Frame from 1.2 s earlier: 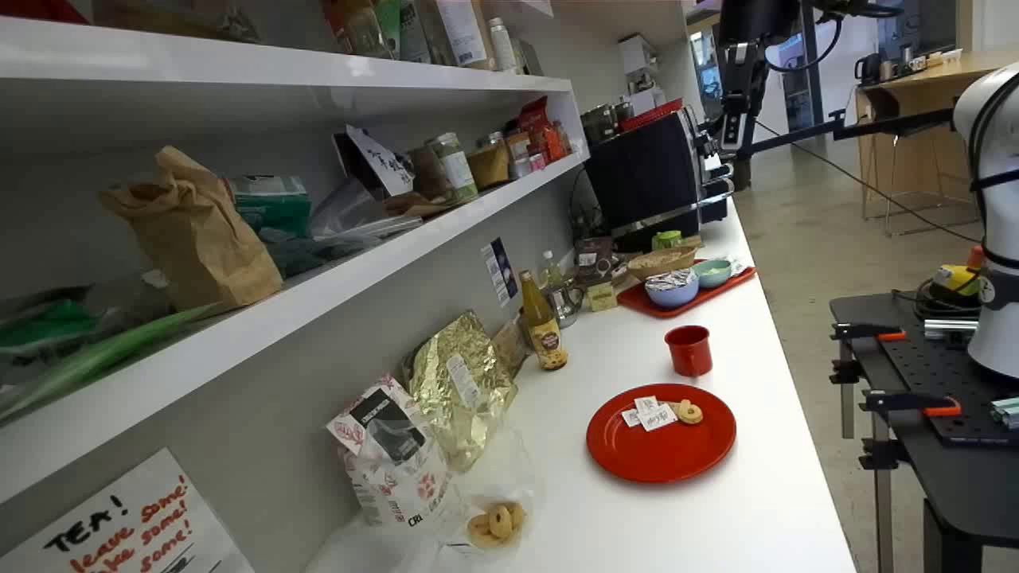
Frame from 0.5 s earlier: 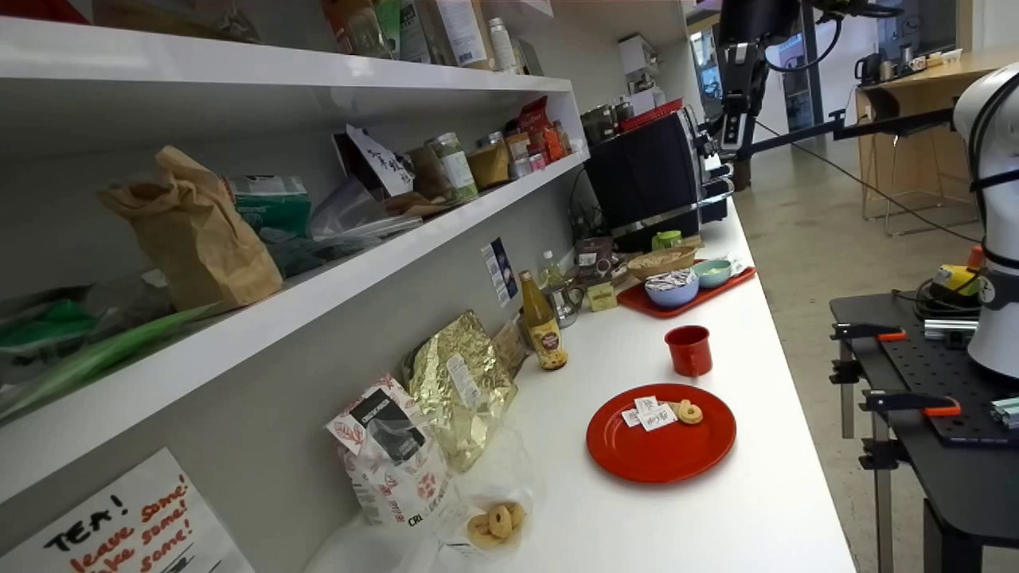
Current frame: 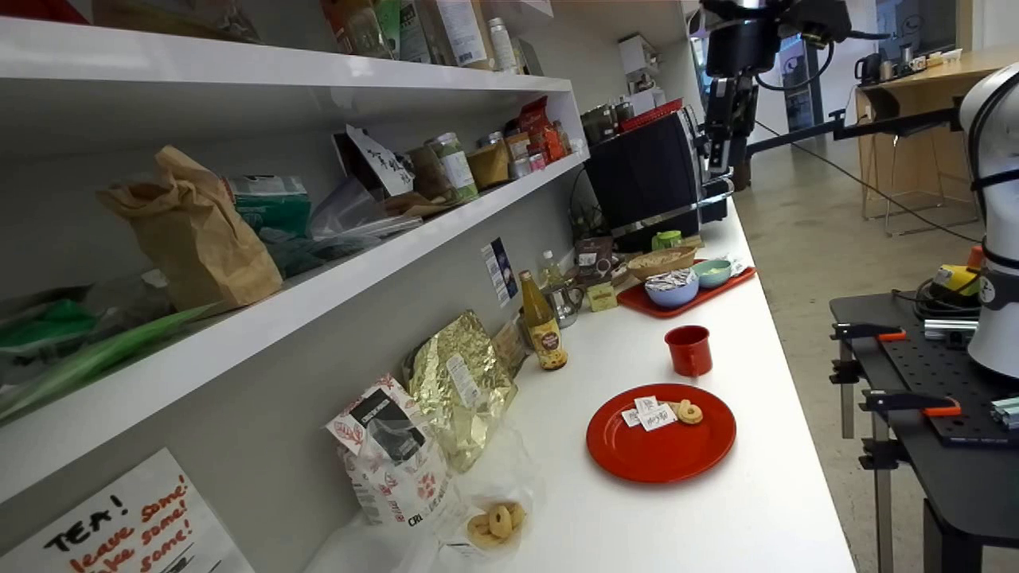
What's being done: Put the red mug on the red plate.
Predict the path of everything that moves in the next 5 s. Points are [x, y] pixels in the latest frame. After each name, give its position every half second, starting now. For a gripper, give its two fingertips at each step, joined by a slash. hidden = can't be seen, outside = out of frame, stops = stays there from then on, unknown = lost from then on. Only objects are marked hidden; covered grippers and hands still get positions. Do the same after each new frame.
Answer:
red mug: [689, 352] [689, 352] [689, 352] [689, 352] [689, 352] [689, 352] [689, 352] [692, 352] [688, 354] [683, 356] [684, 374]
gripper: [732, 167]/[714, 173] [732, 219]/[709, 234] [726, 251]/[700, 268] [717, 273]/[689, 290] [699, 284]/[671, 301] [711, 308]/[683, 326] [720, 317]/[692, 336] [724, 334]/[707, 347] [716, 343]/[714, 344] [698, 345]/[696, 346] [663, 337]/[661, 338]

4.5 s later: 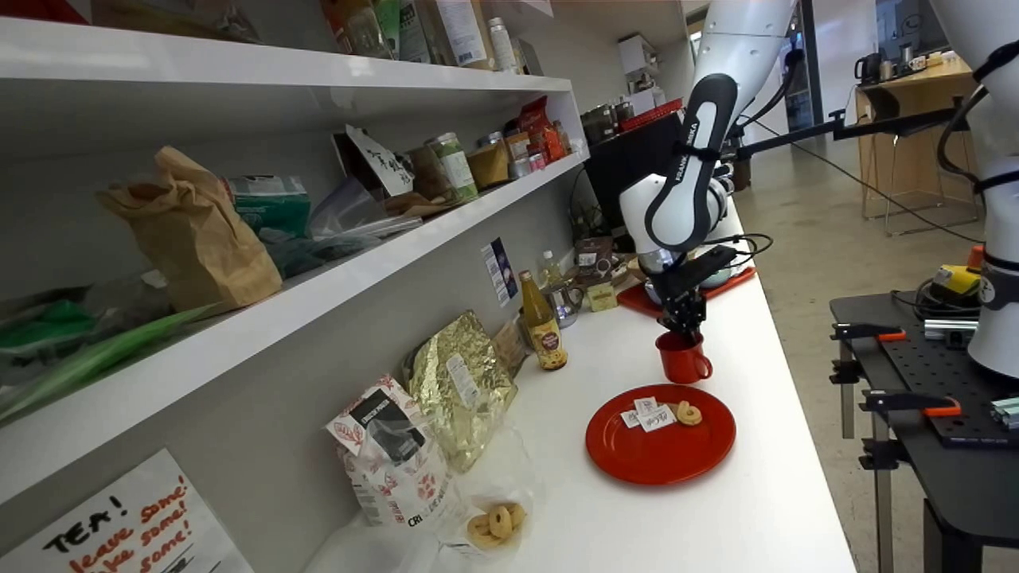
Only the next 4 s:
red mug: [683, 357] [684, 375] [684, 393] [685, 411] [685, 419] [686, 427] [677, 431] [670, 430] [669, 430]
gripper: [695, 344]/[694, 346] [662, 337]/[660, 339] [663, 366]/[661, 368] [688, 392]/[687, 395] [700, 401]/[699, 403] [693, 407]/[692, 409] [681, 411]/[680, 413] [679, 412]/[676, 419] [683, 403]/[672, 422]

